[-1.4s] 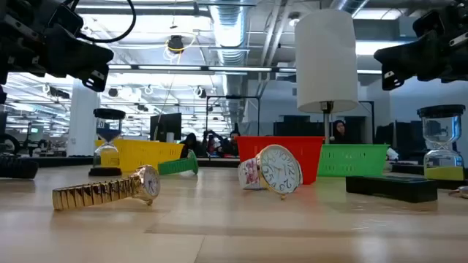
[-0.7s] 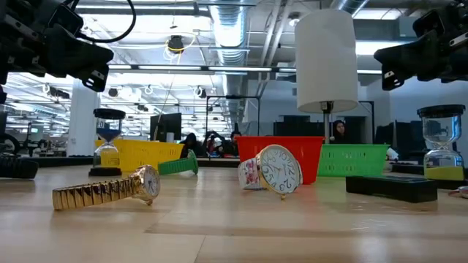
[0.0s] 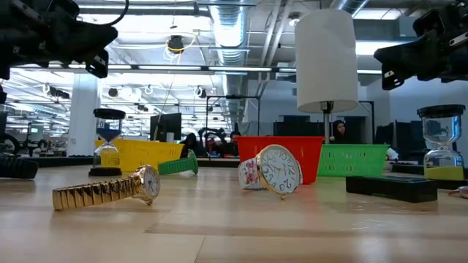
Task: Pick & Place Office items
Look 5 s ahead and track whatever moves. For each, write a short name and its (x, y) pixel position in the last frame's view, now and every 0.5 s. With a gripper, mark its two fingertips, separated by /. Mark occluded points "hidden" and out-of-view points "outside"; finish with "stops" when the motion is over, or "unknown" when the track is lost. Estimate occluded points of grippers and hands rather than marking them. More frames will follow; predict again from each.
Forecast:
black wristwatch: (15, 167) (15, 167) (15, 167) (15, 167) (15, 167) (15, 167) (15, 167) (15, 167) (15, 167) (16, 167) (18, 149)
robot's left gripper: (119, 34)/(119, 34) outside outside outside (125, 4)/outside (51, 83)/(31, 61) (23, 151)/(6, 137) (20, 173)/(4, 162) (12, 178)/(0, 172) (8, 172)/(5, 171) (1, 144)/outside
robot's right gripper: (374, 55)/(374, 55) (371, 23)/(371, 23) (358, 23)/(358, 24) (348, 33)/(348, 33) stops

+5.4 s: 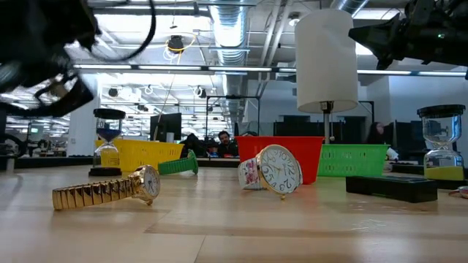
black wristwatch: (48, 102) (100, 103) (151, 105) (154, 127) hidden hidden hidden hidden hidden hidden hidden
robot's left gripper: (53, 62)/(51, 59) (162, 39)/(161, 38) (191, 83)/(191, 83) (168, 121)/(168, 121) (157, 151)/(158, 151) (158, 150)/(159, 150) (159, 145)/(162, 145) (171, 101)/(172, 100) (178, 72)/(179, 69) (186, 36)/(185, 31) (186, 25)/(185, 20)
robot's right gripper: (348, 33)/(348, 33) (347, 38)/(347, 38) (347, 38)/(347, 38) (347, 38)/(347, 38) (347, 38)/(347, 38) (347, 38)/(347, 38) (347, 38)/(347, 38) (347, 36)/(347, 36) (345, 33)/(343, 40) (341, 19)/(336, 30) (311, 16)/(306, 27)

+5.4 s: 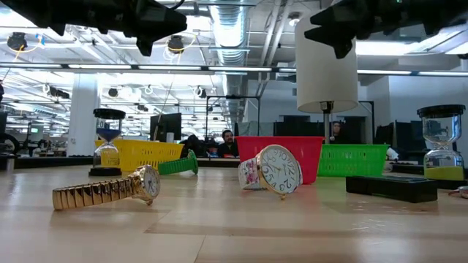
robot's left gripper: (186, 24)/(185, 19) (186, 24)/(185, 18) (186, 24)/(185, 19) (188, 15)/(188, 10) (188, 14)/(188, 9) outside outside stops
robot's right gripper: (310, 19)/(305, 32) (359, 10)/(353, 32) outside outside outside outside outside outside outside outside (375, 111)/(380, 121)

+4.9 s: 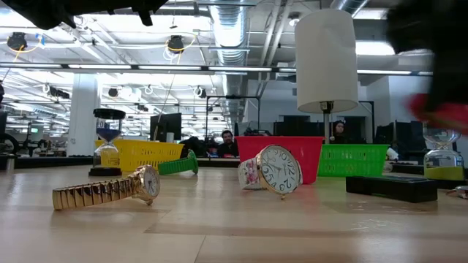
red wristwatch: (443, 114) (326, 113) (284, 132) hidden hidden hidden hidden hidden hidden hidden hidden
robot's right gripper: (414, 110)/(420, 125) (298, 108)/(303, 115) (272, 139)/(277, 145) (268, 143)/(272, 150) (270, 137)/(273, 144) (296, 79)/(294, 90) (347, 55)/(336, 68) (387, 62)/(368, 74) (386, 60)/(368, 74) (367, 64)/(350, 78) (357, 55)/(337, 73)

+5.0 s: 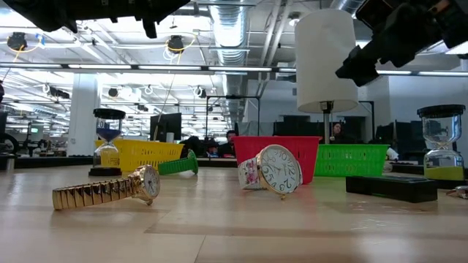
hourglass with yellow sand: (442, 146) (442, 146) (442, 146) (442, 146) (447, 146) (453, 146) (453, 146) (453, 146) (455, 146) (455, 146) (457, 142)
robot's right gripper: (357, 55)/(337, 73) (385, 61)/(360, 83) (414, 87)/(384, 106) (425, 105)/(398, 120) (449, 102)/(412, 119) (467, 115)/(427, 129) (467, 117)/(427, 130) outside/(436, 158) outside/(438, 160) outside/(435, 155) outside/(439, 157)

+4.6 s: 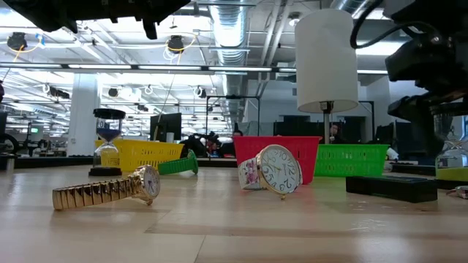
hourglass with yellow sand: (455, 146) (458, 140) (460, 135) (420, 121) (374, 125) (330, 134) (326, 142) (323, 145) stops
robot's right gripper: outside/(436, 158) outside/(441, 157) outside/(441, 155) (419, 135)/(401, 140) (339, 99)/(331, 101) (321, 142)/(316, 142) (311, 160)/(307, 159) (307, 141)/(299, 142) (301, 107)/(295, 110) (331, 84)/(323, 89) (326, 62)/(316, 69)

